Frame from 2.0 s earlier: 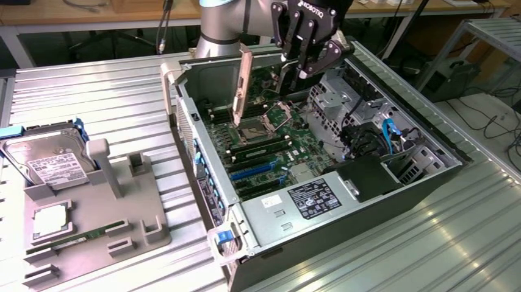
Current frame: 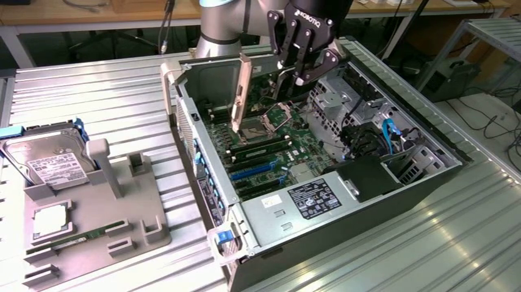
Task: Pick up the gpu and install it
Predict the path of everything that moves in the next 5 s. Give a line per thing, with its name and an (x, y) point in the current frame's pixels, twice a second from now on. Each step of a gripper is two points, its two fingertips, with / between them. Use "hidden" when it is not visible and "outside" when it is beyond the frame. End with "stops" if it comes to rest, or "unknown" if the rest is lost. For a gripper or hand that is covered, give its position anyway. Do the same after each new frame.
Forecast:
graphics card: (265, 91) (264, 93) (263, 95) (261, 97) (262, 98) (262, 100) (261, 102) (260, 104) stops
gripper: (283, 87)/(291, 94) (282, 89)/(290, 96) (280, 91)/(288, 98) (279, 92)/(287, 99) (279, 93)/(287, 100) (279, 94)/(287, 100) (278, 97)/(285, 104) (279, 100)/(286, 107) stops

